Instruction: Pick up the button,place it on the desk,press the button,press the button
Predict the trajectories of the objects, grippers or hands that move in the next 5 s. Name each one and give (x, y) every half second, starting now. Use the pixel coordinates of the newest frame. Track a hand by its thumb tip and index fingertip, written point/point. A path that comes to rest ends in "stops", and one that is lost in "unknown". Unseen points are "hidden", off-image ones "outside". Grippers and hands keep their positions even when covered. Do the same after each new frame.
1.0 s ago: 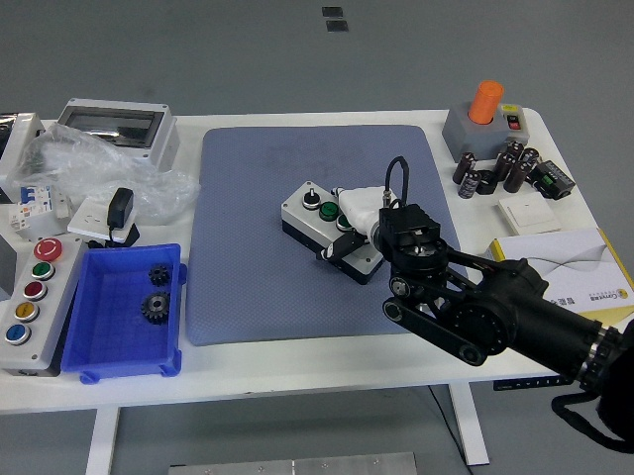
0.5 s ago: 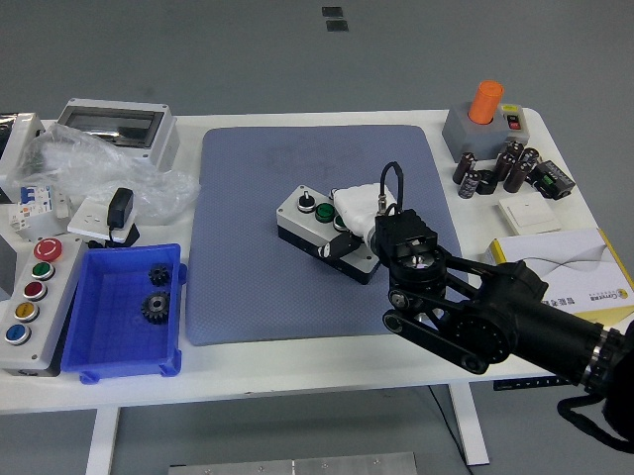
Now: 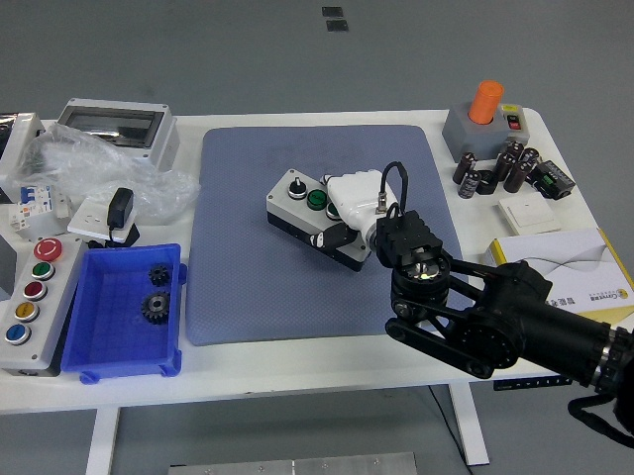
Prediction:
grey four-button control box: (319, 219) (299, 212) (290, 252) (295, 246) (297, 235) (303, 238) (306, 238) stops
white five-fingered robot hand: (310, 240)/(322, 180) (298, 239)/(295, 173) (295, 281)/(273, 217) (298, 274)/(275, 212) (300, 262)/(279, 201) (306, 264)/(285, 205) (308, 264)/(288, 207) (313, 260)/(286, 202) (305, 265)/(285, 196) (304, 265)/(296, 194) (309, 264)/(307, 193)

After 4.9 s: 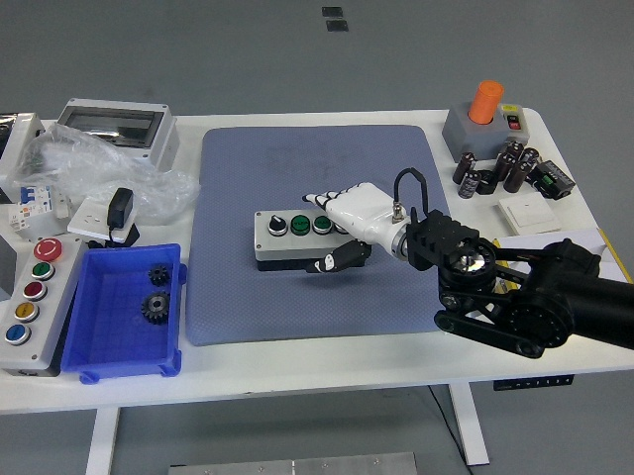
white five-fingered robot hand: (307, 268)/(304, 198) (317, 247)/(321, 175) (357, 263)/(358, 186) (365, 256)/(349, 207) (372, 257)/(345, 222) (371, 262)/(346, 223) (374, 200)/(354, 152) (430, 110)/(443, 49) (538, 57)/(562, 13) (596, 42)/(616, 9) (603, 51)/(624, 15)

